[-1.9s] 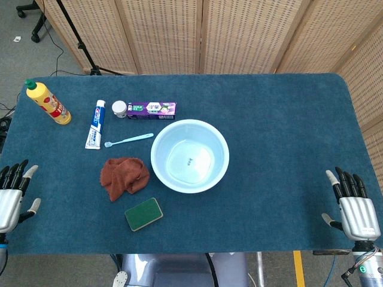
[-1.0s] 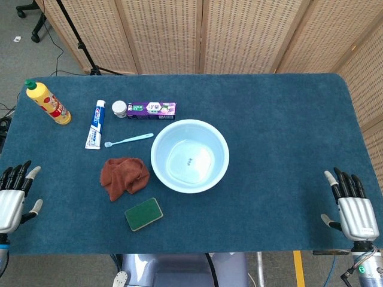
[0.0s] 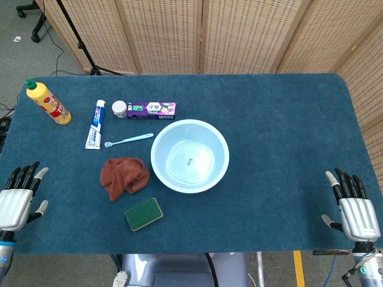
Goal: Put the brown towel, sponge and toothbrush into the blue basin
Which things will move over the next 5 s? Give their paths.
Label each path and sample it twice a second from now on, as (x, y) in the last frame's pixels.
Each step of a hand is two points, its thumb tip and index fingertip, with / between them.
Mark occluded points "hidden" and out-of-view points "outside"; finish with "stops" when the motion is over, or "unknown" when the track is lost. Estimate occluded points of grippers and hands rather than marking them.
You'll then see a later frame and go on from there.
brown towel: (124, 176) (124, 176) (124, 176) (124, 176) (125, 176) (126, 178) (126, 172) (126, 156) (146, 142) (174, 143) (191, 155)
left robot hand: (47, 201)/(47, 169) (64, 198)/(67, 166) (81, 193)/(85, 161) (97, 184)/(103, 154) (113, 183)/(120, 154) (118, 185)/(124, 161) (117, 178)/(120, 160) (116, 162)/(118, 144) (135, 150)/(136, 130) (163, 150)/(166, 130) (177, 158)/(182, 140)

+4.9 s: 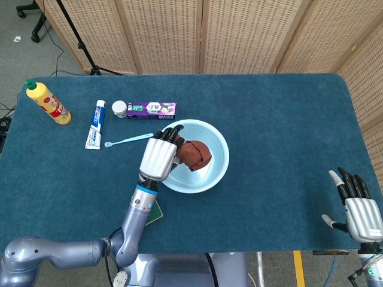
brown towel: (191, 154) (191, 160) (190, 164) stops
left robot hand: (179, 158)/(184, 141) (169, 161)/(176, 138) (156, 164)/(165, 136) (121, 177)/(130, 147) (103, 193)/(110, 162) (115, 208)/(123, 177) (135, 219)/(143, 187) (142, 226)/(150, 193) (142, 229)/(150, 196) (142, 225)/(150, 196) (141, 220)/(148, 192)
right robot hand: (323, 215)/(330, 171) (323, 216)/(330, 171) (323, 216)/(329, 172) (320, 217)/(326, 173) (318, 218)/(323, 174) (317, 218)/(321, 175) stops

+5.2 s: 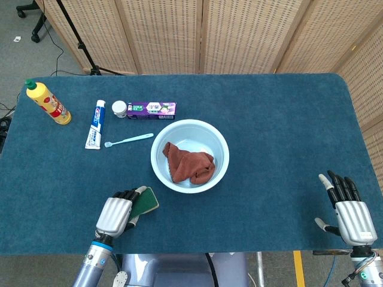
green and yellow sponge: (141, 203) (134, 183) (158, 169) (178, 154) (188, 152) (183, 154) stops
left robot hand: (138, 216)/(146, 187) (132, 197)/(138, 166) (156, 183)/(162, 152) (175, 169)/(181, 138) (186, 166)/(191, 136) (178, 164)/(184, 133) (156, 167)/(162, 135) (106, 187)/(110, 154) (83, 200)/(84, 169) (78, 200)/(79, 169) (85, 182)/(89, 160)
right robot hand: (315, 219)/(320, 175) (313, 220)/(316, 176) (314, 219)/(317, 176) (314, 219)/(317, 175) (316, 218)/(321, 173) (315, 218)/(320, 174) (315, 219)/(319, 175) (313, 220)/(316, 176) (312, 221)/(314, 177) (309, 222)/(310, 179) (310, 222)/(311, 178)

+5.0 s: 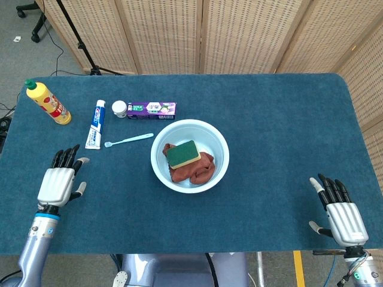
left robot hand: (85, 182)/(89, 160) (93, 155)/(92, 136) (98, 142)/(97, 125) (111, 142)/(112, 131) (118, 142)/(119, 132) (123, 141)/(124, 132) (127, 142)/(127, 133) (129, 143)/(129, 136) (126, 143)/(127, 137) (125, 145)/(125, 139) (126, 143)/(127, 137)

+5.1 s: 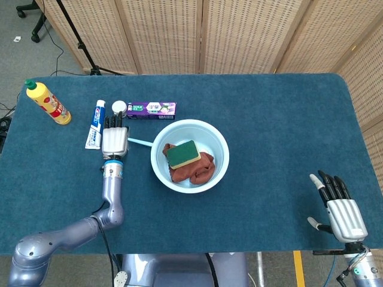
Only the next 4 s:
light blue toothbrush: (131, 140) (133, 129) (145, 127) (163, 133) (191, 150) (196, 160) (190, 171) stops
left robot hand: (127, 142)/(128, 136) (126, 130)/(127, 125) (135, 127)/(137, 122) (152, 131)/(154, 126) (179, 146)/(182, 139) (184, 155)/(190, 130) (162, 157)/(168, 127) (122, 173)/(128, 139) (89, 198)/(93, 164)

